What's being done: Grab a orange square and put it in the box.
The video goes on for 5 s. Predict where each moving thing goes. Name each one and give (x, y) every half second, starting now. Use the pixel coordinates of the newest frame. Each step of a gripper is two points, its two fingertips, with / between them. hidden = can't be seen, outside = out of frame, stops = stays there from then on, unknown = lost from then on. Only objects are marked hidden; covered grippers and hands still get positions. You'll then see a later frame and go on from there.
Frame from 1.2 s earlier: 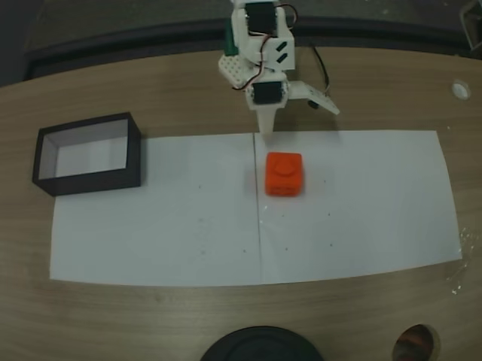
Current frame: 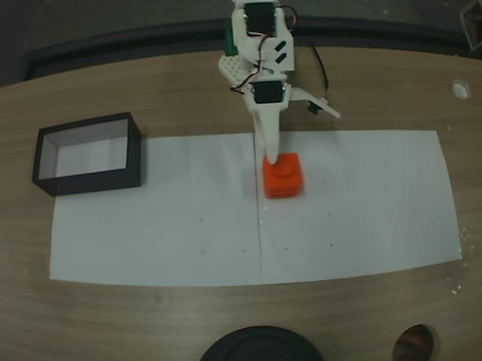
orange cube: (282, 175) (282, 175) (282, 175) (251, 166) (174, 144) (97, 122) (86, 133) (95, 149) (99, 154) stops
gripper: (269, 162)/(263, 156) (290, 150)/(277, 137) (293, 184)/(285, 144) (293, 190)/(289, 172) (136, 152)/(151, 142) (55, 112)/(74, 105) (65, 147)/(82, 137) (66, 146)/(95, 130) (205, 119)/(205, 119) (295, 11)/(295, 11) outside

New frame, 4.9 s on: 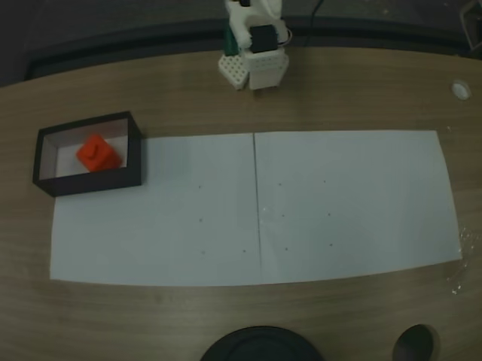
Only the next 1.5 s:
gripper: outside (290, 41)/(290, 41) (290, 133)/(290, 133) (283, 154)/(283, 154)

